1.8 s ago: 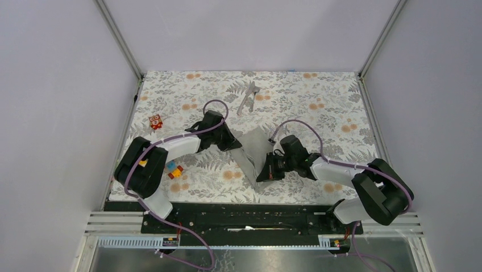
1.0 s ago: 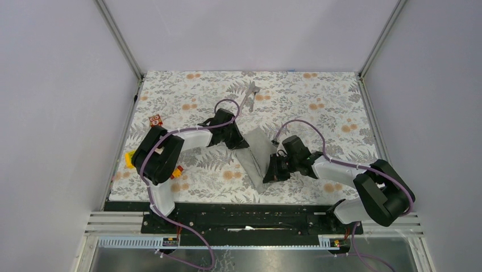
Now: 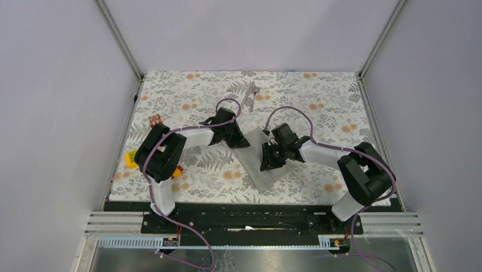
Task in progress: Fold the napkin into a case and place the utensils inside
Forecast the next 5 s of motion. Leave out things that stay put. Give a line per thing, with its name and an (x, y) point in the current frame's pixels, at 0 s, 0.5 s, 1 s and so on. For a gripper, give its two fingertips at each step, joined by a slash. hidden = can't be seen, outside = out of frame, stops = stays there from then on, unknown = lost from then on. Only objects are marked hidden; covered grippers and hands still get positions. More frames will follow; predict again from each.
robot's left gripper: (249, 145)/(249, 145) (249, 144)/(253, 142) (241, 127)/(241, 127) (246, 136)/(246, 136) (247, 139)/(247, 139) (247, 140)/(247, 140) (247, 140)/(247, 140) (242, 137)/(252, 129) (226, 158)/(234, 153) (239, 140)/(244, 137) (234, 158)/(254, 155)
robot's right gripper: (261, 169)/(264, 169) (264, 166)/(264, 166) (265, 165)/(265, 165) (265, 166)/(265, 166) (253, 153)/(261, 151) (240, 166)/(245, 167) (255, 186)/(260, 186) (265, 157)/(276, 157) (284, 153)/(292, 156) (278, 170)/(281, 172) (295, 150)/(312, 159)

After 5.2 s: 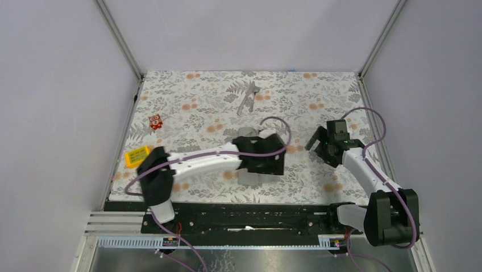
robot's left gripper: (261, 170)/(280, 171) (272, 178)/(283, 180) (272, 178)/(280, 179) (272, 178)/(272, 179) (272, 174)/(272, 174) (272, 175)/(272, 175) (271, 175)/(272, 175) (276, 175)/(276, 175) (269, 176)/(269, 176) (257, 179)/(257, 179) (250, 183)/(252, 183)
robot's right gripper: (307, 149)/(324, 160) (312, 150)/(328, 163) (306, 154)/(323, 165) (289, 152)/(301, 161) (271, 150)/(280, 159) (269, 141)/(275, 149) (270, 141)/(272, 143) (273, 142)/(273, 142) (268, 138)/(268, 138) (255, 140)/(255, 140) (244, 145)/(244, 145)

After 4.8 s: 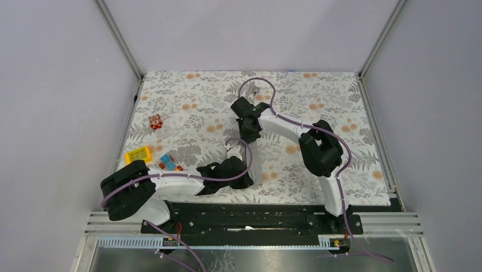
robot's left gripper: (252, 182)/(252, 182) (240, 180)/(252, 178) (233, 169)/(245, 165) (237, 165)/(240, 163) (238, 165)/(241, 163) (239, 165)/(241, 163) (240, 164)/(242, 163) (240, 164)/(244, 162) (224, 148)/(231, 144) (234, 132)/(236, 131) (235, 136)/(237, 136)
robot's right gripper: (246, 144)/(246, 144) (243, 144)/(243, 144) (242, 145)/(242, 145) (237, 146)/(237, 146) (234, 133)/(247, 134) (233, 134)/(245, 135) (234, 133)/(241, 133) (237, 134)/(237, 134) (243, 138)/(243, 138) stops

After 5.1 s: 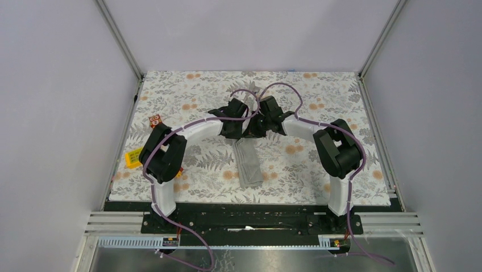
robot's left gripper: (235, 137)/(237, 137) (236, 137)/(239, 138) (237, 135)/(237, 135) (237, 138)/(237, 138) (231, 138)/(231, 138) (232, 137)/(232, 137) (232, 137)/(232, 137) (233, 137)/(233, 137) (231, 138)/(231, 138) stops
robot's right gripper: (243, 136)/(243, 136) (244, 136)/(244, 136) (243, 136)/(243, 136) (239, 142)/(239, 142) (235, 141)/(237, 142) (235, 140)/(239, 142) (234, 137)/(240, 139) (235, 137)/(236, 138) (228, 140)/(231, 141) (237, 138)/(239, 139) (226, 143)/(226, 143)

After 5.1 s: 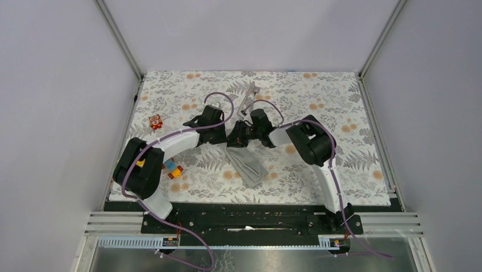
robot's left gripper: (227, 140)/(227, 140) (226, 142)/(226, 142) (226, 142)/(226, 142) (216, 142)/(222, 139) (218, 145)/(218, 145) (217, 147)/(222, 146) (223, 163)/(228, 160) (227, 162)/(230, 159) stops
robot's right gripper: (223, 144)/(224, 145) (233, 138)/(235, 140) (222, 144)/(222, 144) (224, 144)/(224, 145) (221, 145)/(221, 145) (235, 140)/(242, 142) (237, 164)/(247, 155) (239, 166)/(248, 157) (237, 166)/(246, 158) (236, 166)/(243, 160) (239, 161)/(239, 161)

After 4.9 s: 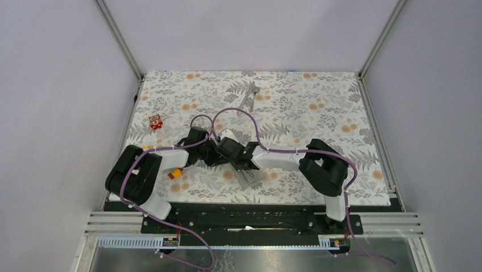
robot's left gripper: (229, 161)/(229, 160) (229, 160)/(229, 160) (226, 162)/(227, 161) (226, 139)/(226, 139) (225, 146)/(225, 146) (224, 146)/(224, 146) (216, 129)/(218, 128) (216, 133)/(216, 133) (222, 138)/(222, 138) (220, 136)/(221, 135) (221, 140)/(221, 140)
robot's right gripper: (240, 161)/(240, 161) (232, 163)/(232, 163) (232, 165)/(232, 165) (231, 164)/(231, 164) (227, 164)/(234, 162) (231, 166)/(234, 166) (224, 155)/(228, 155) (222, 148)/(222, 148) (224, 149)/(224, 149) (228, 145)/(230, 144) (230, 150)/(233, 149)

